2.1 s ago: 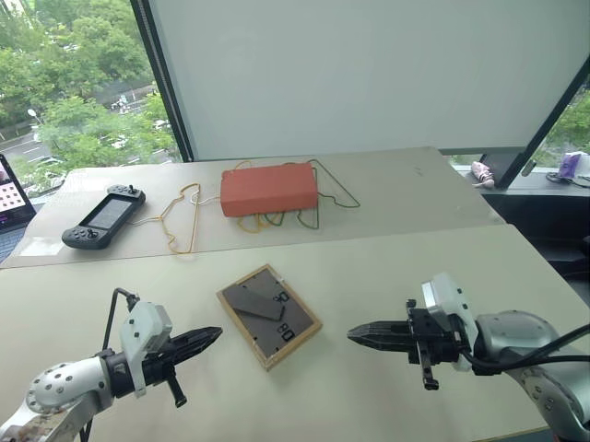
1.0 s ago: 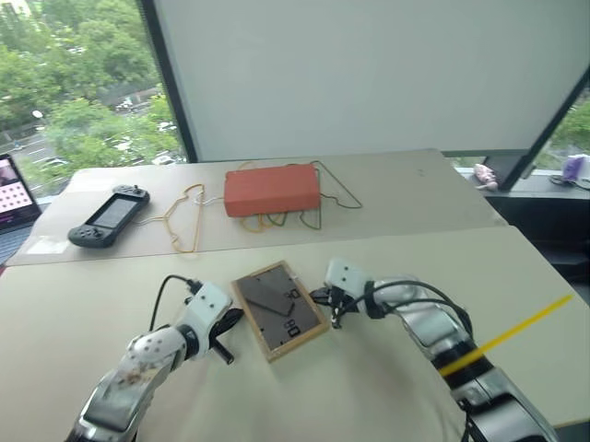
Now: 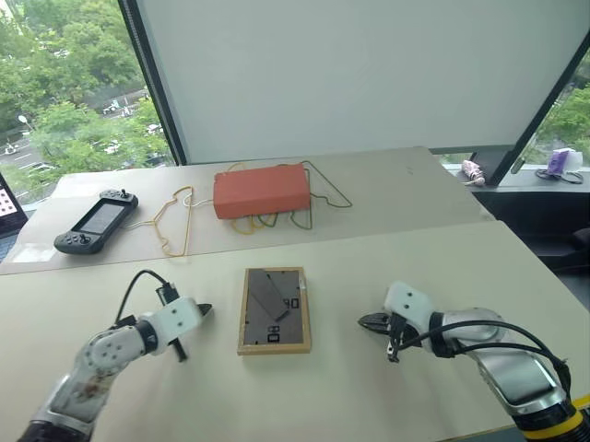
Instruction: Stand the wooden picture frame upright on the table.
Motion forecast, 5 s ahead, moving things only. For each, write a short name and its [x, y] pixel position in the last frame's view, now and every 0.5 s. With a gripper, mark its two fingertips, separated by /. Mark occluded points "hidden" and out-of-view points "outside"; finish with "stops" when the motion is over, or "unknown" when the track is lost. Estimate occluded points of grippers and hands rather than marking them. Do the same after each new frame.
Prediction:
wooden picture frame: [275, 309] [283, 309] [287, 305] [290, 308] [290, 312] [290, 314] [289, 308] [291, 308] [283, 309] [268, 310] [260, 311]
left gripper: [211, 305]/[212, 307] [237, 305]/[235, 328] [257, 296]/[254, 322] [259, 300]/[256, 327] [257, 303]/[254, 331] [256, 306]/[253, 335] [256, 306]/[254, 335] [259, 306]/[257, 334] [259, 304]/[256, 335] [271, 302]/[266, 329] [264, 314]/[261, 328]
right gripper: [358, 322]/[359, 320] [334, 326]/[335, 323] [305, 326]/[306, 323] [311, 326]/[312, 323] [319, 329]/[320, 326] [324, 329]/[325, 326] [316, 319]/[317, 316] [317, 317]/[318, 314] [311, 319]/[312, 316] [301, 328]/[302, 325] [304, 324]/[305, 321]

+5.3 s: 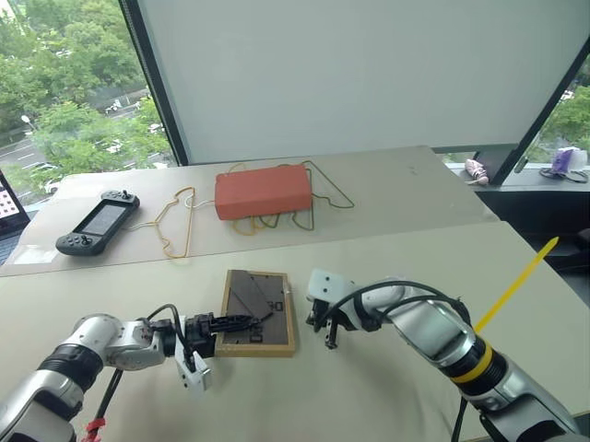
wooden picture frame: [255, 312] [258, 312] [260, 312] [261, 312] [265, 313] [266, 312] [268, 312] [270, 308] [272, 299] [299, 250] [296, 272]
left gripper: [260, 320]/[258, 327] [262, 320]/[261, 327] [264, 320]/[262, 327] [265, 321]/[263, 328] [268, 322]/[266, 329] [269, 320]/[268, 327] [271, 318]/[269, 325] [273, 315]/[271, 325] [273, 308]/[272, 334] [244, 303]/[255, 336] [238, 309]/[253, 344]
right gripper: [306, 321]/[307, 319] [265, 304]/[275, 287] [244, 297]/[257, 281] [229, 293]/[240, 282] [251, 293]/[260, 282] [264, 299]/[271, 304] [272, 307]/[276, 331] [278, 310]/[280, 344] [283, 304]/[285, 324] [304, 259]/[306, 250] [309, 259]/[314, 249]

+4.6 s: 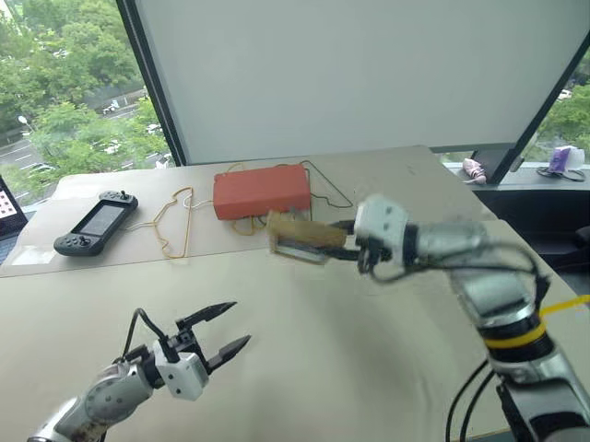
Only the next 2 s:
wooden picture frame: [305, 239] [294, 281] [290, 283] stops
left gripper: [237, 302]/[251, 336] [239, 311]/[254, 346] [225, 307]/[245, 337] [207, 303]/[232, 325] [179, 300]/[209, 306]
right gripper: [309, 249]/[311, 232] [309, 262]/[315, 253] [322, 277]/[338, 267] [342, 293]/[369, 281] [369, 288]/[409, 281]

